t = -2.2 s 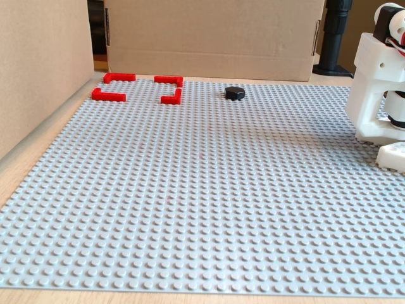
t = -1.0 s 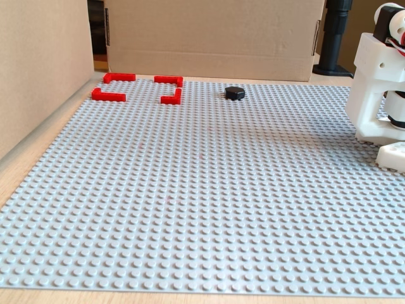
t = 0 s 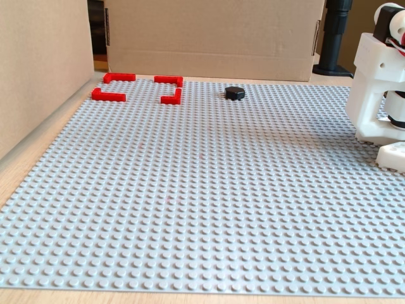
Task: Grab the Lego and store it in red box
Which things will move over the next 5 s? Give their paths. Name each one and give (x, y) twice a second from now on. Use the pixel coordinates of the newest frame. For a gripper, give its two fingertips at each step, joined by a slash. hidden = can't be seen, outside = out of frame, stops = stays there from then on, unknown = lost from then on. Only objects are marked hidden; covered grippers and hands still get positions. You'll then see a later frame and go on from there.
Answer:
black hexagonal Lego piece: (235, 93) (235, 93) (235, 93) (235, 93) (235, 93) (235, 93) (235, 93) (235, 63) (234, 33) (224, 29) (199, 64)
white robot gripper: outside outside outside (245, 12)/(257, 10) (233, 57)/(251, 52) (231, 90)/(251, 83) (226, 98)/(246, 91) (226, 66)/(243, 61) (226, 35)/(241, 31) (217, 31)/(229, 28) (195, 69)/(203, 64)

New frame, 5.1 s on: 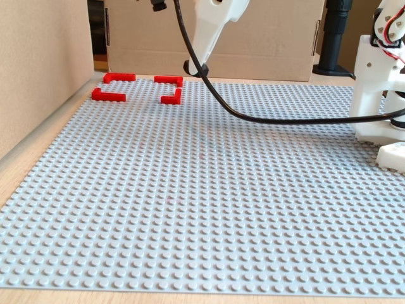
black hexagonal Lego piece: (196, 68) (174, 68) (165, 86) (174, 85) (177, 84) (176, 85) (173, 85) (170, 85) stops
white robot gripper: (192, 74)/(199, 69) (168, 72)/(179, 67) (156, 70)/(171, 65) (162, 63)/(179, 58) (176, 76)/(190, 71) (187, 87)/(196, 82) (187, 88)/(194, 84) (183, 87)/(191, 83) (180, 86)/(189, 82) outside outside

